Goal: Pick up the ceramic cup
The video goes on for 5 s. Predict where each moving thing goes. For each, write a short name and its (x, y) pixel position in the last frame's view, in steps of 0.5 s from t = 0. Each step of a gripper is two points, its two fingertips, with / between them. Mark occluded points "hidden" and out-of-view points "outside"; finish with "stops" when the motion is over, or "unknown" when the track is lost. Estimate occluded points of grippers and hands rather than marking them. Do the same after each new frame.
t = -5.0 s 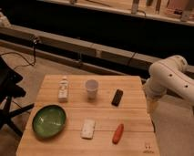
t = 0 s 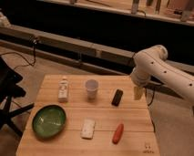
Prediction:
robot's right gripper: (135, 99)/(130, 80) (131, 97)/(126, 77) (126, 94)/(120, 75) (121, 92)/(114, 73) (117, 91)/(110, 72) (114, 89)/(106, 71) (109, 89)/(101, 72) (106, 90)/(97, 74) (106, 91)/(96, 75) (105, 93)/(95, 77) (106, 96)/(93, 82)

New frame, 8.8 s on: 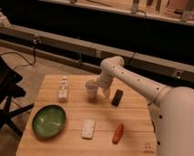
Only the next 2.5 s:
translucent plastic cup: (92, 89) (90, 88) (89, 88) (87, 84) (87, 81) (87, 80)
robot's right gripper: (104, 99)/(93, 88) (98, 95)/(94, 92) (94, 91)/(93, 90) (94, 87)/(92, 85) (94, 86)/(93, 85) (94, 85)/(93, 84)

